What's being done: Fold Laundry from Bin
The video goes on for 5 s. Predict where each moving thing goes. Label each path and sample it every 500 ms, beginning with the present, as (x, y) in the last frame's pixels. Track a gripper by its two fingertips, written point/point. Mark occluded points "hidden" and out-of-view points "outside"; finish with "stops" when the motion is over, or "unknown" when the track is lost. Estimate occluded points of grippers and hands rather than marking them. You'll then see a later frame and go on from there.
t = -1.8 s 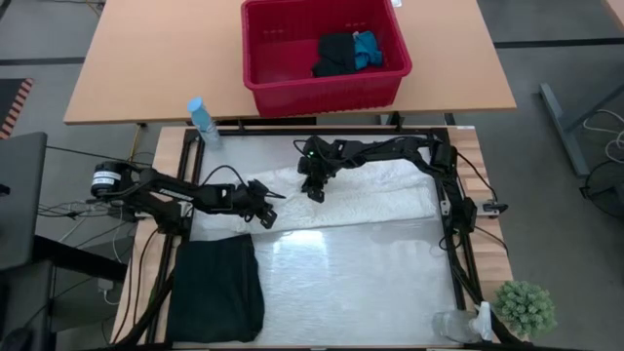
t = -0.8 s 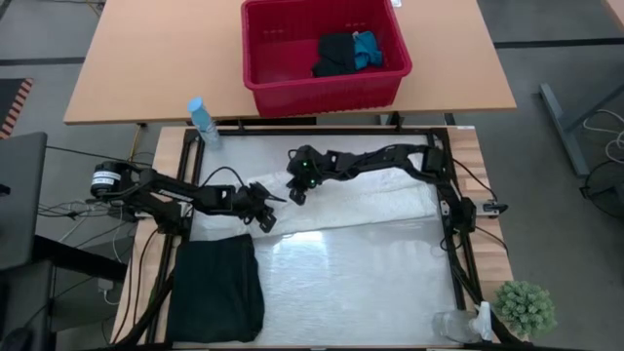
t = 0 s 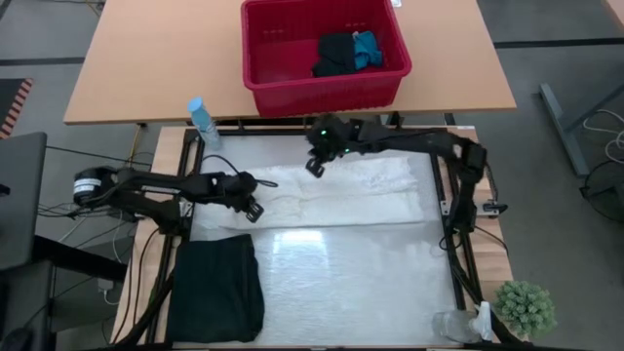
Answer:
robot's left gripper: (256, 201)/(256, 201) (254, 185)/(254, 185) (275, 173)/(275, 173) (292, 183)/(292, 183) (300, 167)/(300, 167) (312, 139)/(313, 140) (324, 151)/(326, 153) (324, 152)/(327, 155) (322, 155)/(325, 158) (321, 155)/(323, 158) (309, 172)/(311, 174)
robot's right gripper: (309, 154)/(309, 153) (368, 155)/(368, 155) (389, 177)/(390, 177) (402, 185)/(403, 185) (402, 194)/(403, 193) (399, 188)/(403, 186) (399, 191)/(416, 188) (394, 185)/(412, 184) (391, 196)/(406, 196) (396, 194)/(398, 194) (386, 181)/(387, 181)

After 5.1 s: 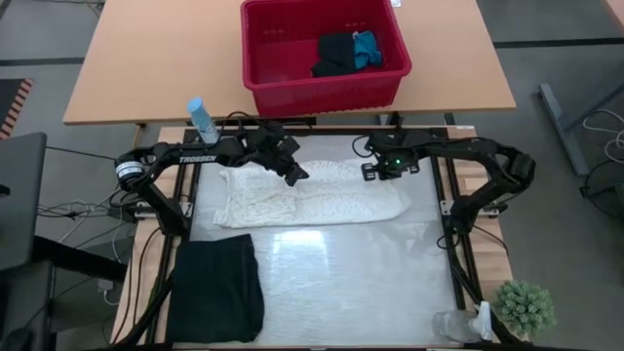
white garment: (312, 193) (307, 193) (307, 193) (310, 194) (308, 194) (304, 195) stops
robot's left gripper: (308, 173)/(309, 175) (296, 183)/(296, 183) (288, 188)/(288, 188) (301, 196)/(301, 196) (306, 197)/(306, 197) (307, 197)/(307, 197) (308, 196)/(308, 196) (310, 195)/(310, 195) (310, 195)/(310, 195) (307, 190)/(307, 190) (316, 176)/(316, 176)
robot's right gripper: (382, 179)/(383, 179) (364, 177)/(366, 176) (363, 177)/(364, 176) (362, 178)/(364, 177) (347, 175)/(348, 175) (333, 180)/(335, 179) (321, 181)/(324, 180) (317, 184)/(321, 182) (314, 183)/(323, 177) (348, 181)/(358, 172) (353, 205)/(361, 197)

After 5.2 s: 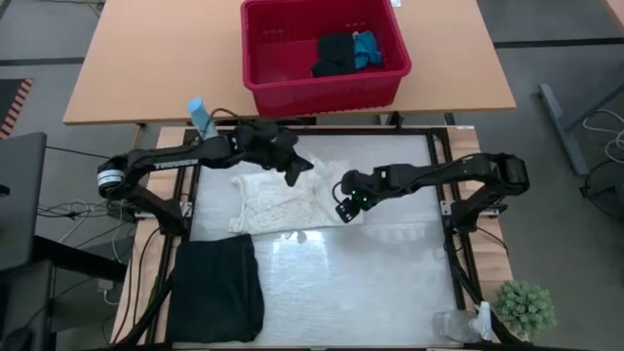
robot's left gripper: (314, 166)/(314, 166) (306, 155)/(306, 155) (304, 163)/(304, 163) (303, 165)/(303, 165) (300, 168)/(300, 168) (299, 177)/(299, 177) (307, 186)/(307, 186) (306, 196)/(306, 196) (311, 192)/(311, 192) (313, 217)/(313, 217) (306, 218)/(306, 218)
robot's right gripper: (344, 208)/(353, 201) (338, 210)/(350, 206) (322, 201)/(327, 200) (307, 219)/(308, 217) (316, 191)/(319, 189) (331, 167)/(332, 166) (343, 160)/(343, 160) (343, 174)/(344, 174) stops

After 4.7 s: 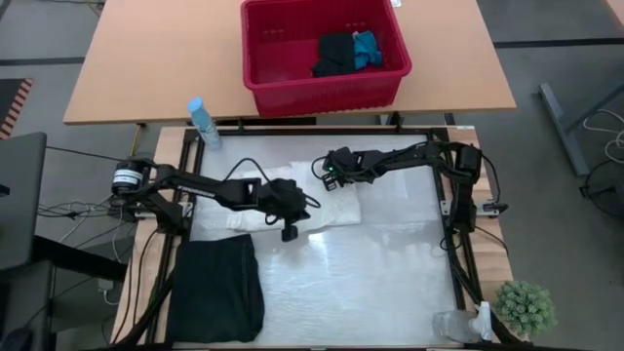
white garment: (296, 195) (294, 193) (292, 190) (292, 190) (292, 190) (291, 190) (290, 190) (297, 192) (316, 196) (335, 198) (337, 197)
robot's left gripper: (311, 217)/(311, 217) (302, 214)/(302, 214) (303, 210)/(303, 210) (303, 190)/(303, 190) (312, 184)/(312, 184) (309, 192)/(309, 192) (307, 192)/(307, 192) (307, 185)/(307, 185) (305, 182)/(305, 182) (307, 196)/(307, 196) (306, 208)/(306, 208)
robot's right gripper: (341, 174)/(342, 173) (340, 174)/(340, 174) (353, 180)/(360, 177) (340, 190)/(354, 190) (339, 187)/(353, 188) (341, 190)/(355, 191) (333, 197)/(345, 199) (346, 201)/(348, 201) (377, 198)/(379, 197) (387, 194)/(390, 194) (387, 187)/(389, 188)

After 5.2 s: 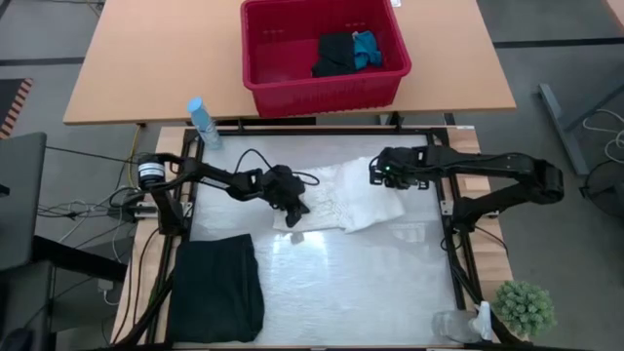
white garment: (339, 196) (343, 195) (343, 195) (344, 194) (344, 192) (341, 190) (337, 188) (333, 186) (325, 184) (317, 181) (310, 180)
robot's left gripper: (311, 211)/(311, 211) (347, 196)/(347, 196) (348, 184)/(348, 184) (348, 183)/(348, 183) (346, 182)/(346, 182) (351, 176)/(351, 176) (346, 175)/(346, 175) (324, 146)/(324, 146) (288, 145)/(288, 145) (259, 177)/(259, 177) (264, 188)/(264, 188)
robot's right gripper: (388, 182)/(390, 182) (388, 181)/(390, 181) (389, 181)/(391, 181) (388, 179)/(390, 179) (382, 170)/(385, 170) (369, 175)/(371, 175) (361, 175)/(363, 175) (362, 173)/(364, 173) (345, 164)/(347, 164) (337, 167)/(339, 167) (334, 159)/(336, 160)

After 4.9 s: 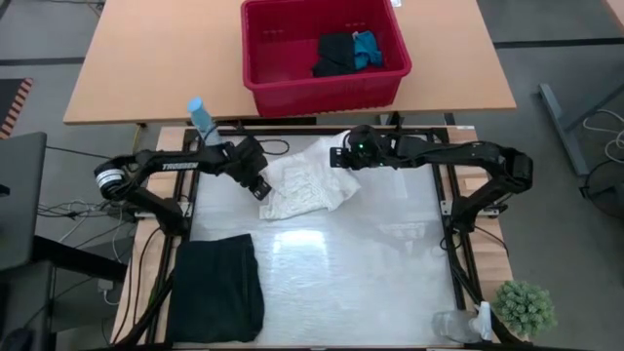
white garment: (310, 179) (308, 180) (310, 183) (306, 188) (304, 190) (300, 195) (294, 209) (294, 216) stops
robot's left gripper: (265, 186)/(265, 186) (274, 196)/(274, 196) (291, 198)/(291, 198) (295, 206)/(295, 206) (293, 202)/(293, 202) (276, 196)/(276, 196) (269, 176)/(269, 176) (267, 164)/(267, 164) (281, 172)/(281, 172) (283, 199)/(283, 199) (276, 224)/(276, 224)
robot's right gripper: (334, 159)/(336, 160) (330, 161)/(332, 161) (329, 160)/(330, 160) (307, 171)/(309, 171) (293, 179)/(295, 179) (291, 182)/(293, 182) (290, 202)/(291, 201) (291, 225)/(295, 217) (299, 241)/(301, 231) (298, 242)/(301, 232) (305, 220)/(308, 213)

